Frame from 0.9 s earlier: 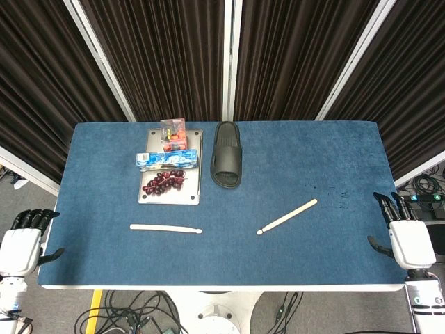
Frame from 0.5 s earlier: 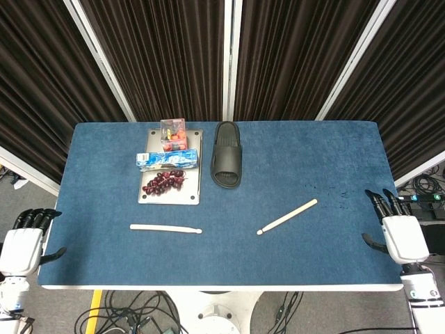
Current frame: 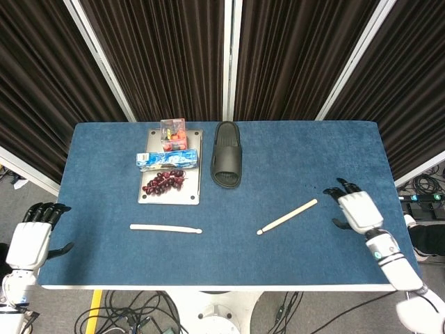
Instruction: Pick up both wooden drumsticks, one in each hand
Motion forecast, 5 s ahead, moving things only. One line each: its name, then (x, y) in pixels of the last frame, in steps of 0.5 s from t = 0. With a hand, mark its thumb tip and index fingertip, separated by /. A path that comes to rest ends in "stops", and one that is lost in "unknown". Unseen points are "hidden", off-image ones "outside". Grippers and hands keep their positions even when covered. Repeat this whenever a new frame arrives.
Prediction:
wooden drumstick: (287, 217) (287, 217) (287, 217) (287, 216) (287, 216) (291, 211) (311, 190) (319, 184) (319, 187) (319, 189) (314, 196)
wooden drumstick: (165, 228) (165, 228) (165, 228) (165, 228) (165, 228) (165, 228) (165, 228) (165, 228) (165, 229) (167, 227) (172, 222)
left robot hand: (73, 244)/(71, 208) (74, 245)/(71, 209) (73, 246)/(70, 210) (74, 246)/(71, 211) (74, 246)/(73, 211) (85, 243)/(85, 210) (123, 236)/(127, 215) (140, 232)/(146, 219) (140, 231)/(147, 222) (141, 232)/(147, 223) (146, 233)/(151, 223)
right robot hand: (332, 219)/(323, 191) (309, 216)/(301, 201) (303, 212)/(295, 200) (304, 212)/(297, 202) (304, 212)/(298, 203) (311, 209)/(306, 200) (334, 192)/(331, 182) (342, 188)/(340, 178) (342, 191)/(340, 181) (341, 193)/(339, 184) (335, 201)/(333, 191)

